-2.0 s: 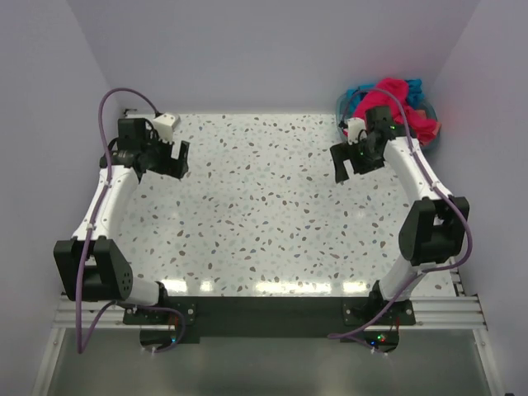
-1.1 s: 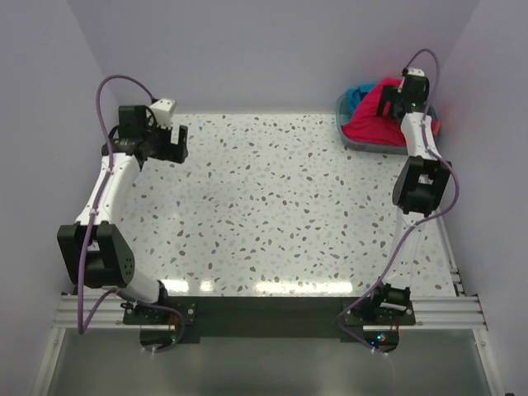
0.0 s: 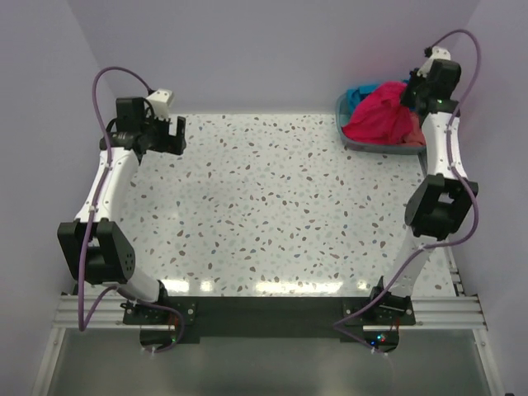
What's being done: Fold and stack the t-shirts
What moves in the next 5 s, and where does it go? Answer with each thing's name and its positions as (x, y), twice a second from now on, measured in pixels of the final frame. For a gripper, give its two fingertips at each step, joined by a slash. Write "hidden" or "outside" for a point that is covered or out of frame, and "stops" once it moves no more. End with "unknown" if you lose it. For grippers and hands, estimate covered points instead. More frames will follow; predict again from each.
red t-shirt: (381, 116) (386, 98) (310, 105) (267, 218) (266, 220) (266, 220) (266, 220) (266, 220) (267, 219) (267, 219) (262, 213)
robot's left gripper: (158, 138)/(185, 145) (157, 129)/(185, 133) (158, 124)/(185, 128) (189, 172)/(206, 190) (203, 232)/(204, 257) (208, 243)/(208, 269) (205, 234)/(206, 239) (206, 230)/(208, 237) (208, 241)/(213, 266) (207, 246)/(207, 250) (178, 215)/(180, 216)
robot's right gripper: (402, 95)/(403, 95) (395, 50)/(396, 50) (336, 54)/(336, 54) (336, 154)/(358, 154) (325, 230)/(339, 219) (321, 232)/(335, 226) (329, 228)/(329, 228) (315, 236)/(326, 228) (325, 230)/(325, 230) stops

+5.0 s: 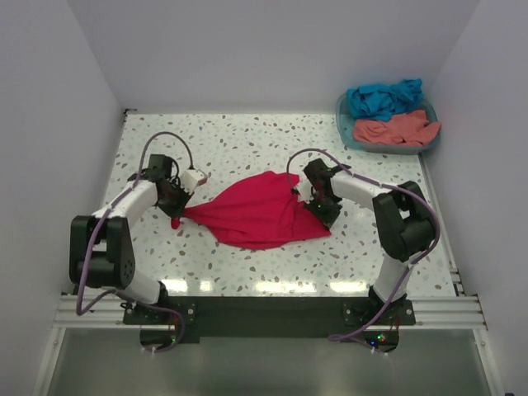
red t-shirt: (262, 213) (261, 215) (261, 215) (261, 215) (261, 215) (261, 211) (259, 204) (262, 182) (253, 187) (248, 192) (248, 192)
robot's left gripper: (180, 214)/(181, 215) (198, 181)/(211, 194) (282, 217)/(289, 236) (292, 223)/(299, 238) (282, 221)/(282, 221) (243, 163)/(243, 163) (207, 133)/(207, 133) (194, 115)/(194, 115) (180, 144)/(180, 144) (172, 150)/(172, 150) (171, 152)/(171, 152)
robot's right gripper: (328, 228)/(328, 228) (327, 230)/(327, 230) (327, 234)/(327, 234) (327, 236)/(327, 236) (328, 236)/(328, 236) (331, 234)/(331, 234) (347, 219)/(347, 219) (358, 161)/(358, 161) (306, 175)/(306, 175) (281, 198)/(289, 187) (293, 197)/(301, 191)

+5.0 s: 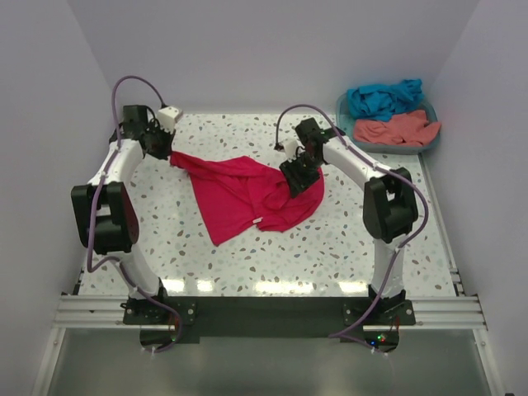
red t-shirt: (248, 192) (247, 193) (247, 193) (247, 193) (247, 193) (247, 193) (247, 193) (247, 193) (243, 186) (245, 181) (254, 191)
robot's left gripper: (171, 152)/(171, 152) (170, 151)/(170, 151) (170, 152)/(170, 152) (170, 152)/(170, 152) (170, 153)/(170, 153) (170, 153)/(170, 153) (170, 154)/(170, 154) (169, 154)/(169, 154) (159, 136)/(159, 136) (170, 156)/(170, 156) (171, 185)/(179, 195)
robot's right gripper: (293, 197)/(301, 191) (304, 200)/(311, 193) (309, 206)/(315, 200) (288, 206)/(294, 200) (283, 216)/(291, 210) (273, 214)/(284, 207) (273, 210)/(279, 206) (274, 202)/(274, 202) (306, 169)/(306, 169) (335, 141)/(335, 141) (337, 154)/(337, 154)

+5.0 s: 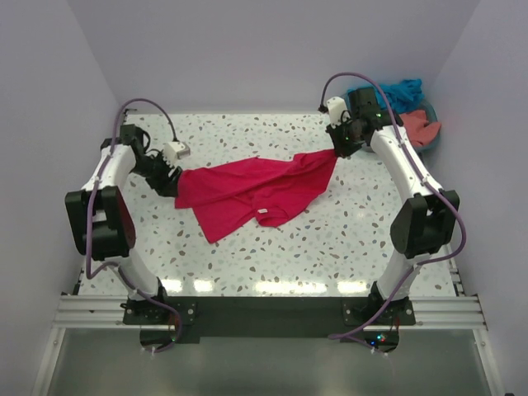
red t-shirt: (254, 191) (254, 191) (254, 191) (254, 186) (249, 134) (249, 95) (250, 100) (236, 77) (248, 81) (252, 114) (250, 155)
robot's left gripper: (171, 185)/(179, 195) (175, 195)/(180, 208) (184, 194)/(186, 208) (181, 202)/(181, 202) (159, 89)/(159, 89) (116, 55)/(116, 55) (97, 37)/(97, 37) (130, 27)/(130, 27) (132, 45)/(132, 45) (173, 159)/(173, 159) (176, 192)/(176, 192)
robot's right gripper: (337, 154)/(337, 154) (336, 157)/(336, 157) (336, 160)/(336, 160) (337, 160)/(337, 160) (353, 70)/(353, 70) (407, 11)/(407, 11) outside outside (381, 5)/(381, 5) (333, 144)/(333, 144) (335, 193)/(335, 192)

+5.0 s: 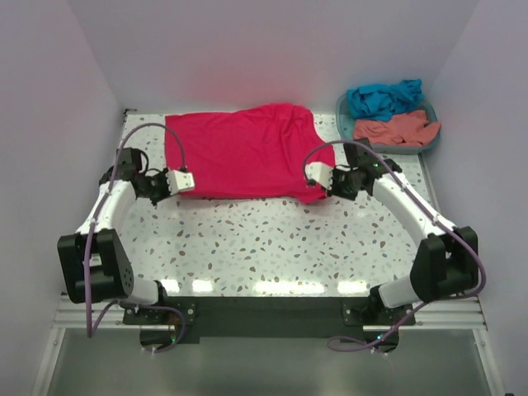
red t-shirt: (250, 153) (255, 174) (257, 183) (256, 194) (254, 203) stops
robot's left gripper: (176, 192)/(176, 192) (176, 220)/(176, 235) (181, 192)/(186, 201) (173, 207)/(179, 215) (166, 203)/(171, 211) (172, 150)/(181, 157) (172, 136)/(183, 142) (171, 136)/(185, 143) (168, 133)/(182, 139) (175, 136)/(182, 142) (176, 146)/(179, 149)
robot's right gripper: (335, 193)/(335, 193) (336, 240)/(334, 220) (323, 204)/(328, 195) (332, 229)/(335, 222) (330, 212)/(333, 205) (325, 154)/(333, 149) (317, 144)/(325, 140) (317, 142)/(324, 140) (317, 141)/(317, 141) stops

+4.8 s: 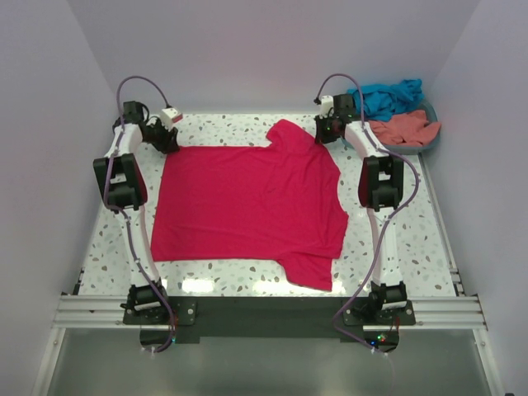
red t-shirt: (253, 205) (253, 205) (253, 205) (253, 204) (254, 209) (255, 214) stops
robot's left gripper: (175, 144)/(180, 149) (177, 144)/(180, 148) (180, 145)/(180, 145) (178, 143)/(178, 143) (170, 143)/(170, 143) (166, 161)/(166, 161) (168, 181)/(168, 181) (167, 180)/(168, 183) (201, 147)/(205, 159) (266, 153)/(273, 160) (274, 158)/(281, 162)
robot's right gripper: (316, 142)/(316, 142) (315, 142)/(315, 142) (315, 142)/(315, 142) (319, 134)/(319, 134) (322, 135)/(322, 135) (328, 148)/(328, 148) (328, 169)/(328, 169) (327, 176)/(328, 176) (321, 162)/(330, 157) (312, 157)/(324, 154) (307, 158)/(316, 157)

